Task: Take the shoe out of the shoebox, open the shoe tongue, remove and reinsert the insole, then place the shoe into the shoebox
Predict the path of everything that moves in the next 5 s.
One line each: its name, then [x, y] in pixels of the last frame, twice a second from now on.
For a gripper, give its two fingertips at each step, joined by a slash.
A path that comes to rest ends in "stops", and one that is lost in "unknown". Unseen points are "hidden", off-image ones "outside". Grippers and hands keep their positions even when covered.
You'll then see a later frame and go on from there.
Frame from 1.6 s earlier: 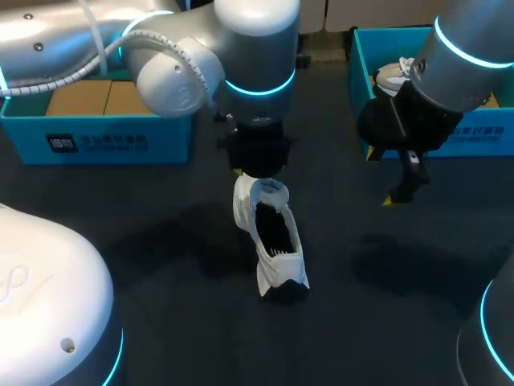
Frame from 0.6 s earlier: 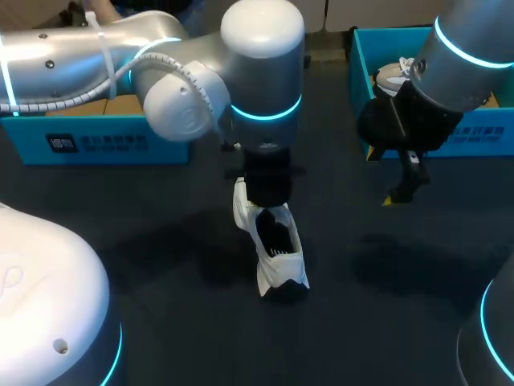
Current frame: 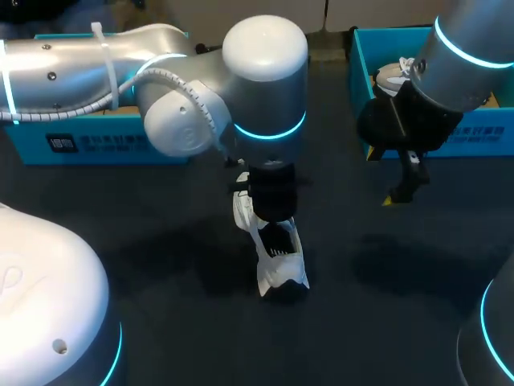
white sneaker with black logo: [270, 236] [270, 236] [270, 236] [270, 236] [270, 236] [270, 236] [270, 236] [270, 236] [270, 236] [269, 236] [261, 212]
robot's left gripper: [279, 212]/[265, 214] [278, 224]/[269, 226] [267, 206]/[248, 215] [266, 198]/[227, 220] [266, 183]/[239, 215] [258, 190]/[252, 228] [269, 225]/[276, 265] [279, 242]/[289, 283] [284, 261]/[294, 298] [283, 282]/[286, 294] [274, 277]/[276, 284]

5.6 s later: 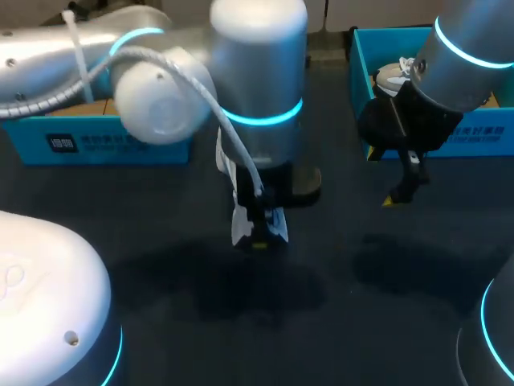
white sneaker with black logo: [252, 182] [251, 157] [244, 145] [226, 131] [177, 113] [133, 107] [85, 88] [38, 69] [6, 51] [3, 39] [7, 36]
robot's left gripper: [260, 236]/[260, 244] [251, 206]/[251, 214] [246, 204]/[246, 212] [220, 186]/[219, 194] [167, 168]/[165, 175] [109, 161]/[105, 167] [53, 142]/[48, 148] [5, 121]/[1, 127] outside [4, 74]/[2, 79] [5, 70]/[3, 74]

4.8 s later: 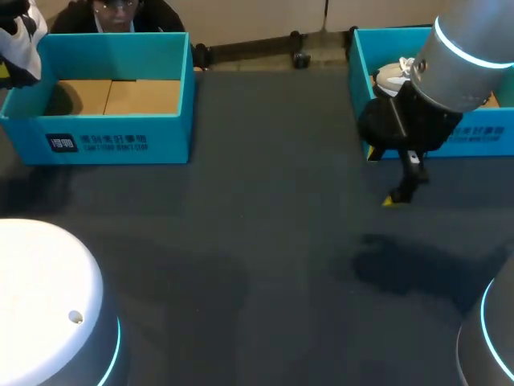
white sneaker with black logo: [6, 37] [7, 35] [28, 33] [46, 34] [58, 43] [65, 51] [74, 57] [83, 62] [95, 72] [106, 82] [108, 92]
robot's left gripper: [5, 70]/[3, 75] [4, 69]/[2, 73] outside outside outside outside [3, 60]/outside [18, 62]/[10, 61] [34, 73]/[26, 71] [47, 82]/[40, 80] [50, 91]/[43, 90]

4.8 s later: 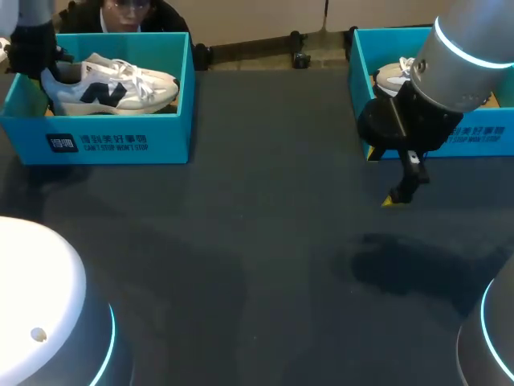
white sneaker with black logo: [108, 88] [107, 97] [106, 106] [104, 113] stops
robot's left gripper: [50, 88]/[43, 87] [48, 100]/[40, 99] [45, 112]/[38, 111] [45, 121]/[37, 120] [47, 129]/[40, 128] [58, 130]/[32, 125] [65, 113]/[28, 108] [55, 87]/[16, 87] [43, 77]/[2, 83] stops
robot's right gripper: [388, 204]/[374, 163] [388, 204]/[374, 163] [388, 204]/[374, 163] [388, 204]/[374, 163] [388, 204]/[374, 163] [388, 204]/[374, 163] [388, 204]/[374, 163] [388, 204]/[374, 163] [397, 185]/[387, 145] [414, 139]/[410, 104] [420, 89]/[434, 60]

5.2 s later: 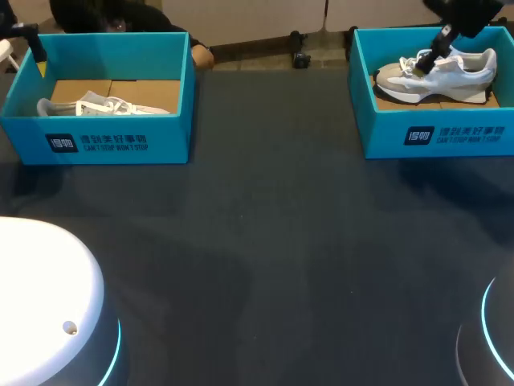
robot's left gripper: [40, 74]/outside [40, 74]/outside [40, 74]/outside [40, 74]/outside [39, 83]/outside [50, 89]/[10, 104] [70, 98]/[28, 112] [86, 116]/[43, 128] [96, 130]/[52, 142] [98, 134]/[54, 146] [98, 135]/[54, 146]
robot's right gripper: [417, 73]/[438, 47] [413, 58]/[442, 37] [421, 57]/[454, 38] [457, 44]/[497, 36] [468, 39]/[508, 35] [470, 50]/[507, 45] [471, 57]/[508, 51] [473, 58]/[509, 53] [481, 56]/[500, 54] [483, 58]/[500, 57] [482, 64]/[499, 64]

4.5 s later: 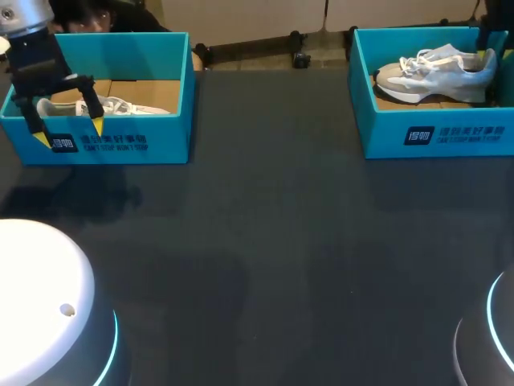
white and beige sneaker: [437, 76] [437, 76] [437, 76] [437, 75] [434, 72] [443, 64] [443, 48] [442, 36] [438, 28] [426, 35] [406, 57]
robot's right gripper: [483, 58]/[500, 57] [482, 64]/[499, 64] [480, 73]/[496, 72] [484, 74]/[496, 73] [487, 70]/[491, 70] [495, 57]/[499, 56] [500, 39]/[504, 38] [505, 25]/[510, 24] [507, 5]/[511, 4] [493, 11]/[498, 10] [472, 39]/[477, 38]

